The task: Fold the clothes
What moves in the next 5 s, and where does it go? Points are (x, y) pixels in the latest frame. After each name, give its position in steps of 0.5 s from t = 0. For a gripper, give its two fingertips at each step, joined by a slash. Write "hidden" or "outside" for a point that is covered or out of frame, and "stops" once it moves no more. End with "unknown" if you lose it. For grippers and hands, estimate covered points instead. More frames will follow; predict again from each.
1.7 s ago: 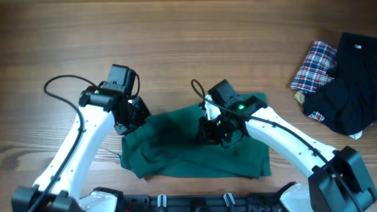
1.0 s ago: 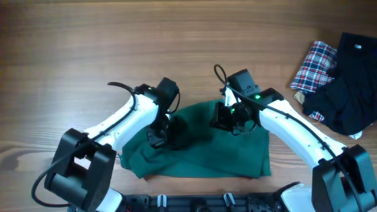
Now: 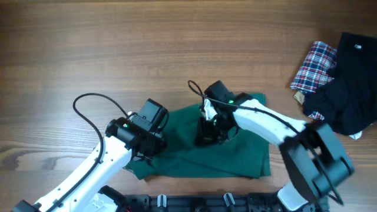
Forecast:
green drawstring shorts: (202, 143) (207, 143) (213, 144) (215, 144) (218, 144) (219, 142) (213, 134) (188, 121) (171, 114) stops
robot's left gripper: (155, 148)/(158, 147) (149, 146)/(158, 142) (157, 134)/(166, 130) (143, 155)/(159, 147) (132, 168)/(151, 155) (148, 160)/(157, 154) (140, 138)/(140, 138) (108, 98)/(108, 98) (82, 109)/(91, 99) (138, 84)/(138, 84) (159, 111)/(159, 111)
robot's right gripper: (196, 144)/(196, 144) (222, 156)/(222, 156) (233, 157)/(233, 157) (218, 145)/(236, 156) (213, 142)/(236, 156) (213, 143)/(236, 156) (214, 135)/(239, 145) (220, 128)/(246, 136) (218, 111)/(243, 118) (211, 98)/(211, 98) (210, 96)/(210, 96)

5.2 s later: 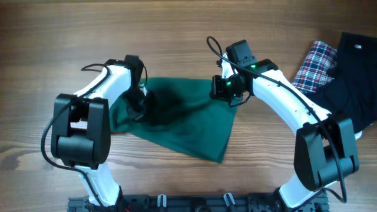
green drawstring shorts: (173, 115) (176, 118) (176, 118) (176, 118) (187, 122) (188, 122) (185, 122) (183, 122) (182, 122) (183, 122) (188, 122)
robot's left gripper: (156, 122)/(156, 122) (155, 140)/(155, 140) (143, 114)/(143, 114) (144, 110)/(144, 110) (143, 111)/(143, 111) (144, 130)/(158, 123) (139, 138)/(151, 130) (117, 123)/(128, 113) (104, 125)/(115, 109) (111, 137)/(124, 120) (126, 130)/(138, 118)
robot's right gripper: (211, 96)/(211, 96) (215, 92)/(215, 92) (197, 94)/(197, 94) (165, 113)/(165, 113) (196, 130)/(197, 130) (193, 122)/(202, 125) (194, 109)/(208, 112) (200, 102)/(221, 108) (198, 99)/(222, 103) stops

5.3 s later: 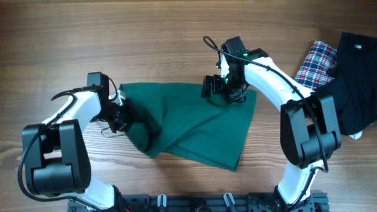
green drawstring shorts: (191, 122) (179, 120) (163, 118) (158, 118) (156, 119) (164, 117) (178, 113) (182, 112) (184, 112) (178, 111) (165, 109)
robot's left gripper: (140, 124)/(143, 121) (127, 122)/(127, 122) (113, 124)/(113, 124) (108, 135)/(117, 119) (93, 132)/(106, 114) (93, 133)/(106, 115) (95, 125)/(110, 106) (100, 128)/(115, 109) (121, 127)/(135, 108) (136, 112)/(136, 112) (108, 106)/(108, 106)
robot's right gripper: (202, 96)/(226, 100) (207, 97)/(231, 101) (213, 100)/(238, 105) (210, 115)/(234, 122) (192, 121)/(214, 131) (209, 125)/(209, 125) (233, 113)/(233, 113) (230, 103)/(252, 115) (234, 104)/(257, 115) (234, 104)/(257, 115) (252, 109)/(277, 120)

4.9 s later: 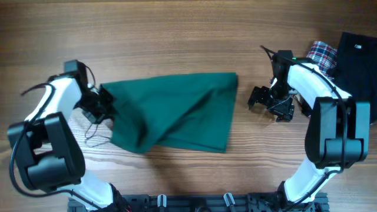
green drawstring shorts: (173, 111) (166, 109) (178, 111) (189, 112) (192, 112) (193, 111) (193, 111) (194, 111) (187, 100) (149, 68) (100, 47)
robot's left gripper: (117, 114)/(117, 114) (120, 99)/(120, 99) (153, 93)/(153, 93) (184, 89)/(185, 89) (194, 105)/(206, 104) (174, 105)/(194, 102) (146, 99)/(169, 90) (158, 108)/(179, 99) (174, 103)/(174, 103) (130, 61)/(131, 61) (89, 56)/(89, 56)
robot's right gripper: (251, 109)/(276, 120) (252, 109)/(277, 120) (252, 109)/(277, 120) (246, 105)/(270, 117) (246, 105)/(270, 117) (248, 86)/(272, 99) (249, 83)/(273, 96) (249, 83)/(273, 96) (249, 83)/(273, 96) (249, 84)/(273, 96) (249, 93)/(274, 106)

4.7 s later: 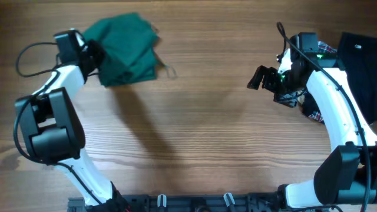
green drawstring shorts: (122, 49) (81, 46) (62, 44) (58, 41) (60, 37) stops
robot's left gripper: (104, 50)/(104, 50) (72, 58)/(72, 58) (41, 70)/(41, 70) (56, 59)/(56, 58) (60, 51)/(60, 51) (55, 55)/(55, 51) (51, 64)/(54, 40) (36, 60)/(39, 46) (41, 57)/(41, 57) (45, 61)/(45, 61) (23, 54)/(34, 28)
robot's right gripper: (249, 86)/(273, 99) (249, 96)/(274, 109) (249, 95)/(274, 109) (249, 95)/(274, 109) (249, 94)/(274, 108) (249, 94)/(274, 108) (249, 94)/(274, 107) (249, 91)/(274, 104) (248, 91)/(273, 103) (248, 91)/(273, 103) (249, 85)/(273, 98)

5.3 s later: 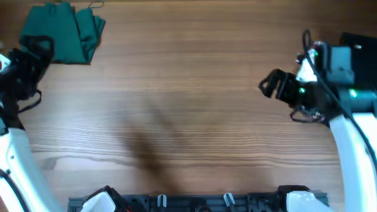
robot's left gripper: (37, 66)/(52, 40) (90, 65)/(115, 53) (89, 65)/(114, 53) (89, 65)/(114, 53) (89, 65)/(114, 53) (89, 65)/(114, 53) (89, 66)/(114, 53) (89, 66)/(114, 53) (89, 66)/(114, 53) (89, 66)/(114, 53) (103, 99)/(134, 102)
robot's right gripper: (261, 86)/(288, 99) (284, 126)/(316, 139) (293, 134)/(327, 149) (293, 134)/(327, 149) (314, 103)/(349, 118) (283, 105)/(316, 106) (273, 107)/(304, 105) (269, 107)/(298, 106) stops

